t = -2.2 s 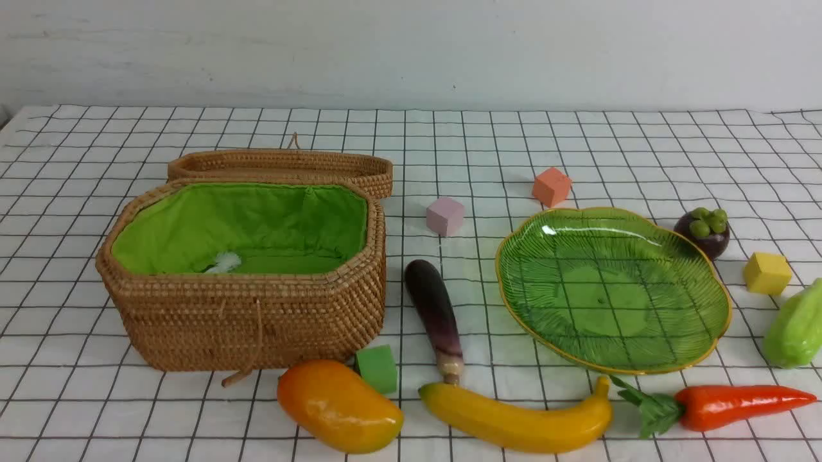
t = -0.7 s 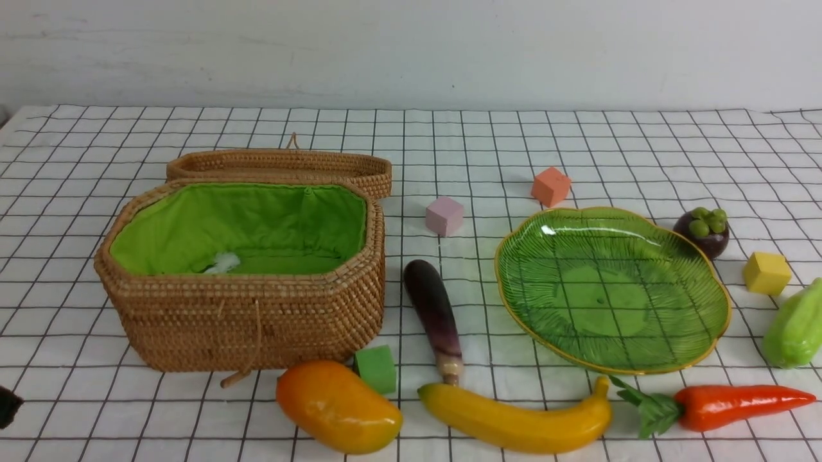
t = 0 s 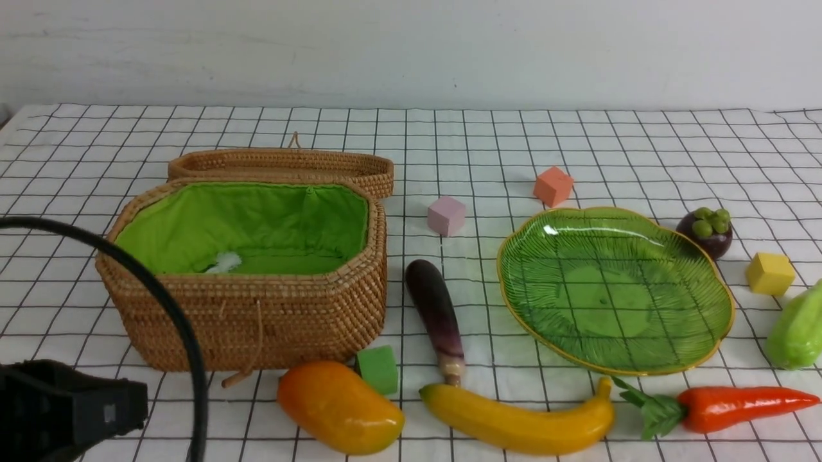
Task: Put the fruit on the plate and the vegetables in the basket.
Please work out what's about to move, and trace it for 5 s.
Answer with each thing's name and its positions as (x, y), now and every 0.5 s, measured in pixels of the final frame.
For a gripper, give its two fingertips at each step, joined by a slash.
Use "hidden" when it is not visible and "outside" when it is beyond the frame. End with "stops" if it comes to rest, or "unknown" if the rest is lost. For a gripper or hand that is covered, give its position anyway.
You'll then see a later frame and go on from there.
orange mango: (339, 406) (339, 406) (333, 408) (327, 411) (321, 413) hidden hidden (315, 420) (312, 424) (309, 425) (359, 396)
robot's left gripper: (136, 407)/(136, 407) (173, 435)/(173, 435) (296, 447)/(296, 448) (362, 400)/outside (370, 419)/outside (367, 407)/outside (315, 444)/outside (284, 406)/(363, 432) (292, 405)/(364, 414) (272, 413)/(341, 424) (273, 439)/(333, 450)

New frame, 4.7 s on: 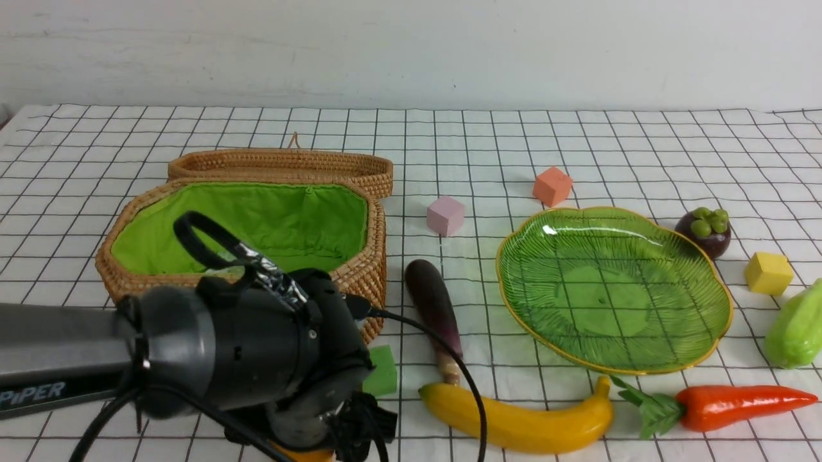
orange mango: (308, 424) (392, 377) (476, 330) (542, 312) (602, 300) (633, 313) (626, 305) (626, 304) (632, 309) stops
purple eggplant: (434, 317) hidden hidden hidden (434, 317) (434, 317) (434, 317) (434, 317) (449, 296) (482, 248) (410, 224)
robot's left gripper: (270, 428)/(337, 440) (254, 446)/(315, 458) (382, 406)/(440, 453) (585, 273)/(627, 315) (596, 273)/(639, 313) (569, 239)/(612, 265) (477, 326)/(484, 329) (426, 334)/(474, 351) (424, 345)/(464, 356) (458, 293)/(487, 299) (345, 205)/(364, 235)

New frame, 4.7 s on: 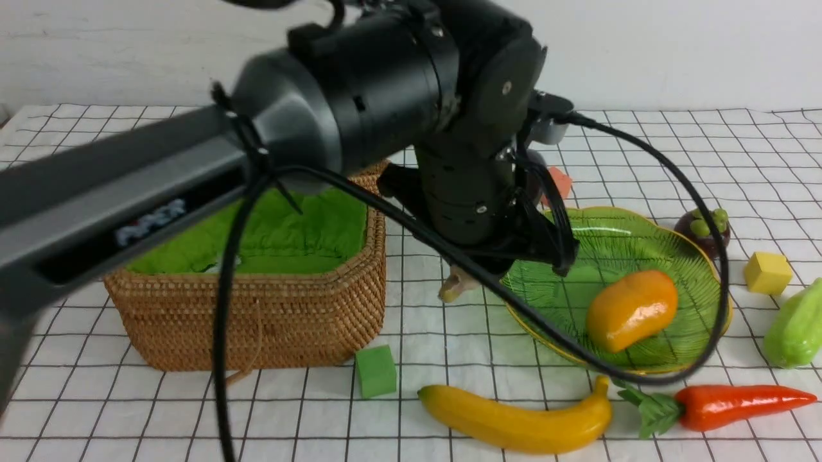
purple eggplant: (495, 228) (354, 221) (249, 229) (269, 263) (272, 267) (272, 267) (272, 267) (272, 267) hidden (272, 267) hidden
yellow banana: (519, 420) (519, 420) (519, 420) (519, 420) (516, 423) (511, 429) (510, 431) (506, 436) (507, 393) (574, 238) (587, 261)
robot's left gripper: (460, 256)/(491, 271) (198, 219)/(203, 253) (181, 209)/(188, 254) (359, 255)/(371, 287) (490, 419)/outside (502, 416)/(500, 458) (500, 425)/(499, 461) (497, 429)/outside (470, 432)/outside (572, 226)/(586, 253) (590, 238)/(607, 267)

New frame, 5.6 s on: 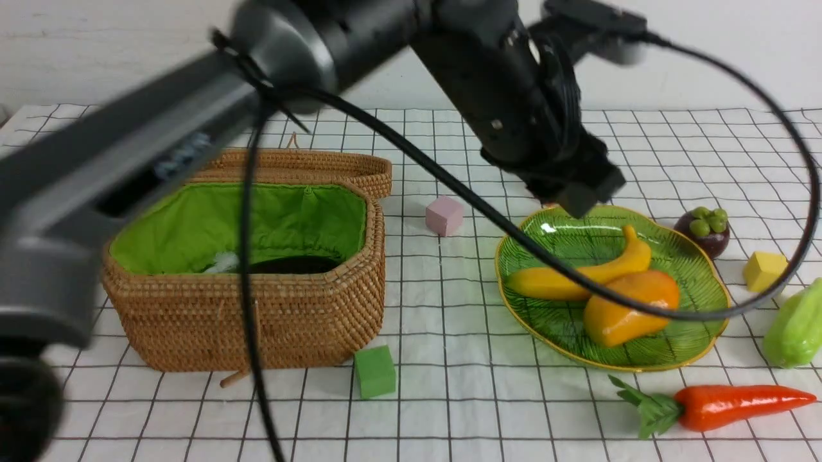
orange carrot with green leaves: (717, 406) (717, 406) (717, 406) (717, 406) (716, 407) (679, 376) (497, 217) (325, 117) (207, 233) (164, 253) (164, 253)
robot's left gripper: (555, 188)/(585, 210) (276, 300)/(276, 300) (105, 429)/(105, 429) (110, 419)/(110, 419) (178, 419)/(178, 419) (182, 412)/(182, 412) (166, 418)/(166, 418) (72, 300)/(72, 300) (61, 303)/(61, 303) (164, 362)/(164, 362) (211, 399)/(211, 399)
robot's right gripper: outside (817, 329)/outside (800, 379)/(811, 366) (761, 392)/(769, 366) (737, 426)/(740, 378) (724, 453)/(715, 418) outside/(712, 440) (238, 106)/(264, 77) (210, 194)/(247, 135) (542, 46)/(546, 44) outside

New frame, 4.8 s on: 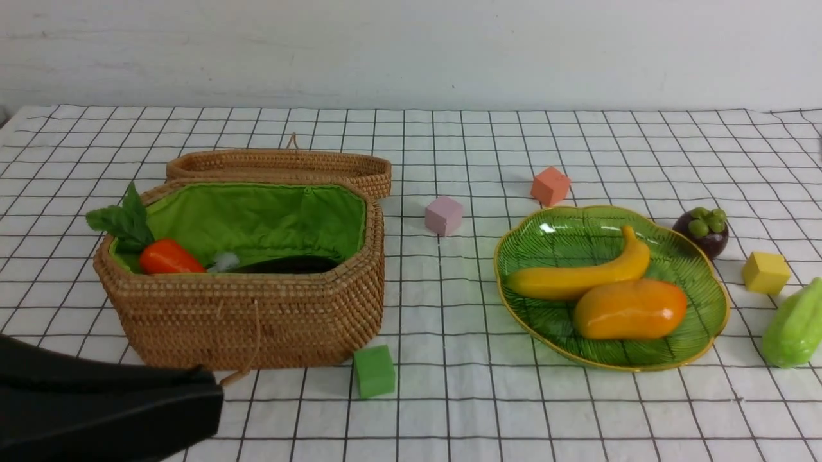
light green gourd: (799, 325) (799, 325) (814, 340) (820, 282) (500, 126) (306, 176) (244, 271) stops
robot's left gripper: (210, 401)/(210, 401) (211, 394)/(211, 394) (213, 396)/(213, 397) (213, 383)/(214, 384) (177, 295)/(178, 296) (66, 268)/(68, 269) (95, 269)/(95, 270) (190, 247)/(190, 247) (199, 304)/(199, 304) (201, 328)/(201, 328) (200, 338)/(200, 338)
robot's right gripper: outside (798, 312)/outside (780, 329)/outside outside (484, 123)/(522, 127) (244, 165)/(281, 145) (463, 78)/(495, 67) (759, 193)/(774, 195) (672, 206)/(727, 223) (675, 224)/(726, 239) (674, 222)/(721, 235)

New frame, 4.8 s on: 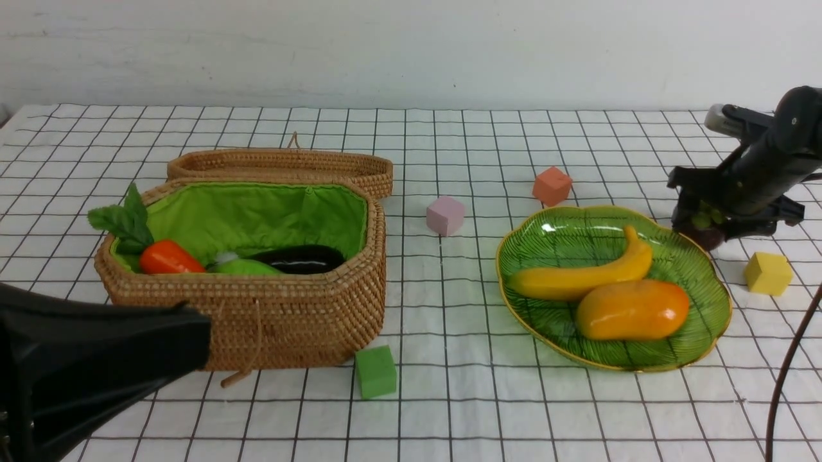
dark purple mangosteen: (700, 227) (709, 213) (630, 219) (588, 235) (582, 245) stops
robot's left gripper: (200, 337)/(200, 337) (200, 339)/(200, 339) (200, 337)/(200, 337) (197, 334)/(197, 334) (74, 433)/(74, 433) outside outside outside outside outside outside
robot's right gripper: (675, 222)/(721, 235) (682, 209)/(731, 220) (578, 206)/(624, 212) (591, 190)/(646, 193) (794, 227)/(801, 227) outside outside outside outside stops

